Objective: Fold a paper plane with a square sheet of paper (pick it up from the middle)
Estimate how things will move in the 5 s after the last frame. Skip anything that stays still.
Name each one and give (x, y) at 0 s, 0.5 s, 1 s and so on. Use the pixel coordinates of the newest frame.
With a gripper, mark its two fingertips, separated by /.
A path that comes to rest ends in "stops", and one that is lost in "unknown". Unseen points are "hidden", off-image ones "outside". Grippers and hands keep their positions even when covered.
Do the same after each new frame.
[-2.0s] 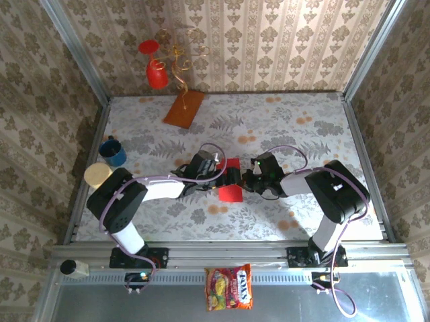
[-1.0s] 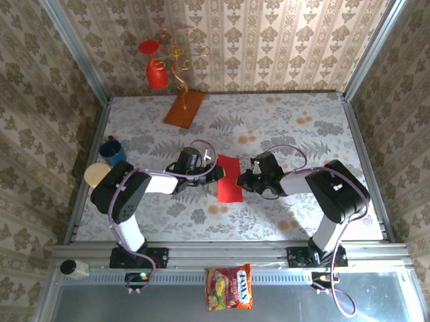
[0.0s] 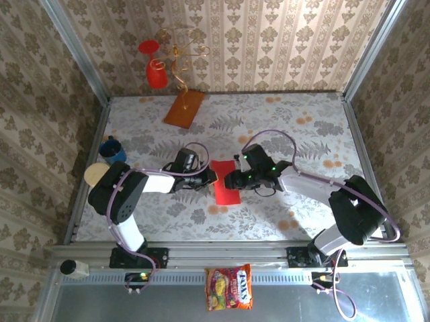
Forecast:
red paper sheet: (226, 182) (224, 182) (224, 182) (224, 182) (223, 183) (222, 185) (221, 185) (221, 186) (218, 187) (215, 187) (215, 187)
robot's left gripper: (217, 179)/(218, 179) (216, 179)/(216, 179) (216, 179)/(216, 179) (216, 178)/(216, 178) (213, 178)/(214, 177) (210, 161)/(213, 159) (222, 167)/(224, 166) (221, 171)/(223, 170) stops
robot's right gripper: (226, 185)/(234, 185) (213, 203)/(226, 197) (214, 204)/(226, 197) (218, 200)/(222, 198) (220, 199)/(220, 199) (220, 202)/(220, 202) (218, 203)/(218, 203) (218, 203)/(218, 203) (220, 196)/(220, 196) (221, 191)/(221, 191) (221, 191)/(221, 191)

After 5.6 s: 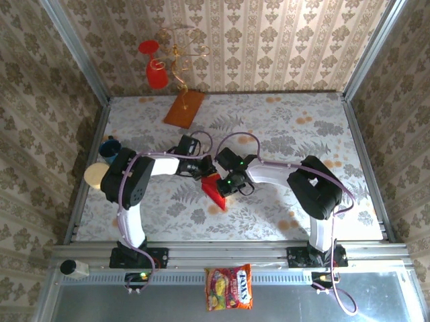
robot's left gripper: (218, 172)/(218, 172) (214, 166)/(215, 165) (206, 163)/(206, 163) (210, 180)/(210, 180) (213, 184)/(214, 184) (211, 185)/(212, 185) (210, 187)/(210, 187) (209, 187)/(209, 187) (209, 187)/(209, 187) (209, 184)/(209, 184) (211, 181)/(211, 181)
robot's right gripper: (222, 194)/(222, 194) (222, 194)/(222, 194) (222, 194)/(222, 194) (222, 194)/(222, 194) (222, 194)/(222, 194) (222, 194)/(222, 194) (219, 195)/(224, 193) (217, 189)/(226, 186) (217, 191)/(223, 189) stops

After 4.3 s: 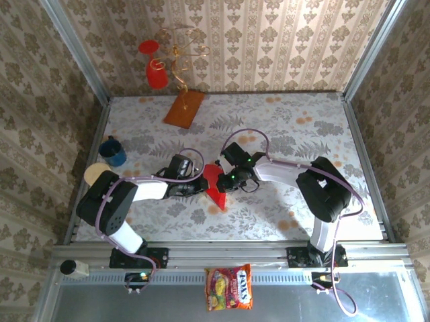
robot's right gripper: (220, 191)/(220, 191) (221, 191)/(221, 191) (219, 188)/(219, 188) (218, 188)/(218, 188) (217, 187)/(217, 187) (217, 187)/(217, 187) (220, 185)/(221, 185) (213, 199)/(213, 199) (215, 198)/(215, 198) (218, 200)/(218, 200) (220, 199)/(220, 199)

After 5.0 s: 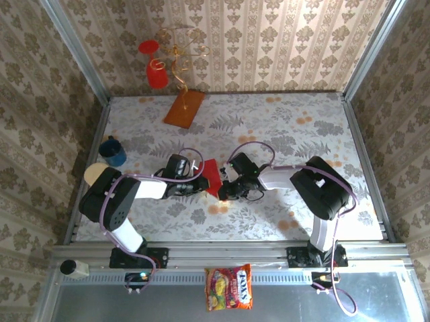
robot's left gripper: (209, 186)/(209, 186) (209, 186)/(209, 186) (209, 186)/(209, 186) (204, 179)/(207, 177) (215, 185)/(215, 185) (213, 187)/(213, 187) (202, 181)/(203, 181) (187, 180)/(187, 180) (206, 180)/(206, 180) stops
robot's right gripper: (220, 200)/(220, 200) (216, 195)/(216, 195) (220, 198)/(220, 198) (220, 197)/(220, 197) (220, 197)/(220, 197) (220, 197)/(220, 197) (220, 197)/(220, 197) (220, 197)/(220, 197) (221, 197)/(221, 197) (222, 195)/(222, 195) (211, 186)/(211, 186)

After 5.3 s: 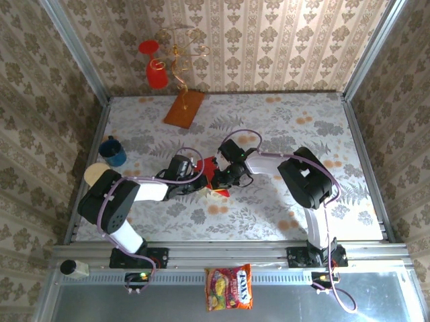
robot's left gripper: (207, 181)/(207, 181) (207, 181)/(207, 181) (206, 182)/(206, 181) (201, 186)/(201, 186) (200, 187)/(201, 186) (191, 185)/(197, 181) (191, 192)/(198, 188) (191, 191)/(196, 188) (193, 186)/(197, 183) (192, 188)/(196, 186) (194, 187)/(194, 187)
robot's right gripper: (214, 191)/(214, 191) (222, 194)/(222, 194) (236, 199)/(236, 199) (219, 181)/(219, 181) (216, 187)/(216, 187) stops

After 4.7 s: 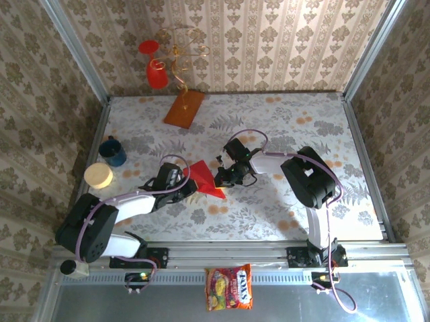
robot's left gripper: (193, 188)/(196, 186) (194, 186)/(194, 186) (194, 182)/(194, 182) (193, 181)/(193, 181) (192, 181)/(192, 181) (192, 180)/(192, 180) (192, 180)/(193, 180) (190, 179)/(190, 179) (189, 182)/(189, 182) (201, 179)/(201, 179) (208, 181)/(209, 181)
robot's right gripper: (217, 188)/(217, 188) (217, 188)/(217, 188) (214, 180)/(220, 179) (209, 197)/(217, 192) (205, 193)/(213, 188) (208, 193)/(211, 191) (213, 196)/(214, 195) (215, 195)/(215, 195) (217, 198)/(217, 198) stops

